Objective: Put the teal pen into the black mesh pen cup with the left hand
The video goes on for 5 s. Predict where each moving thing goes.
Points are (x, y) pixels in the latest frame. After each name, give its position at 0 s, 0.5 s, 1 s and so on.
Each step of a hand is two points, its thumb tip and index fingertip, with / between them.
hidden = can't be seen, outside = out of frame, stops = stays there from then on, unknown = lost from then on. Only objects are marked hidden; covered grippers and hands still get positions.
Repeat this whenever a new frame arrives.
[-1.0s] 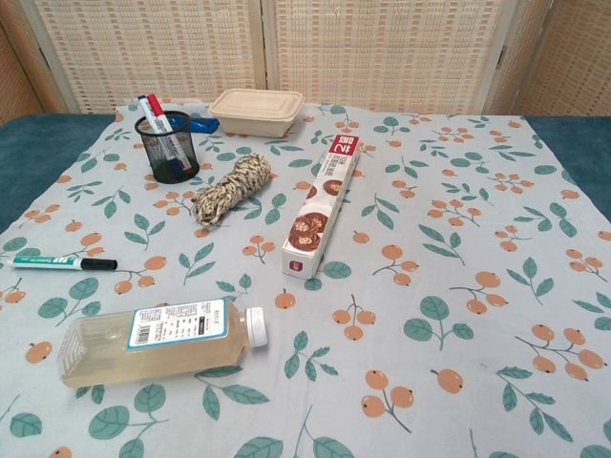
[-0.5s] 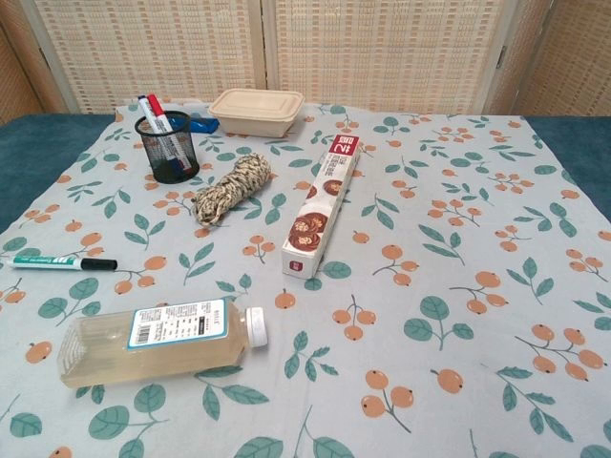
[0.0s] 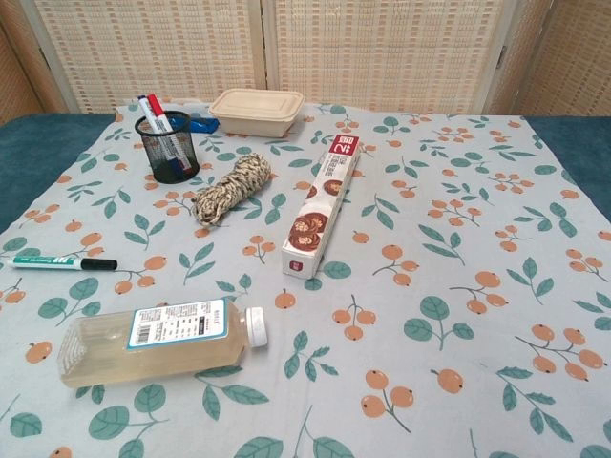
teal marker pen with black cap: (62, 262) (62, 262) (62, 262) (62, 262) (62, 262) (62, 262) (62, 262) (58, 263) (52, 245) (57, 129) (110, 35)
left robot hand: outside outside (31, 236)/(65, 191) (40, 246)/(58, 219) (52, 260)/(67, 235) (80, 269)/(91, 245) (90, 270)/(96, 253) (86, 268)/(89, 260) (80, 250)/(83, 239) (80, 113)/(77, 105) (110, 10)/(114, 1)

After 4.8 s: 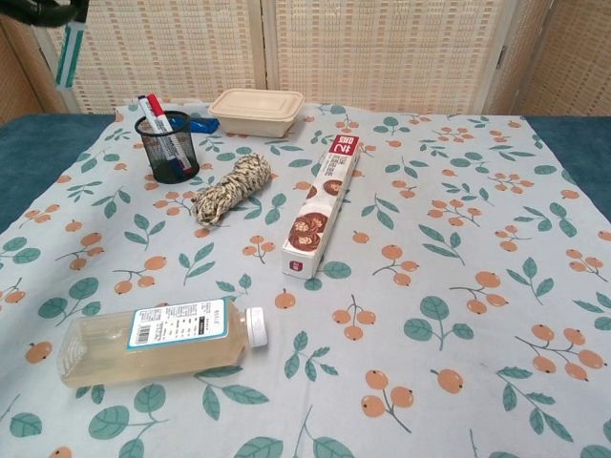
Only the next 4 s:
teal marker pen with black cap: (73, 39) (165, 28) (196, 57) (182, 83) (169, 96) (179, 135) stops
left robot hand: (76, 10)/(81, 2) (160, 10)/(163, 0) (193, 37)/(197, 26) (182, 59)/(188, 51) (169, 73)/(175, 65) (174, 56)/(174, 11) (116, 44)/(107, 0) outside outside

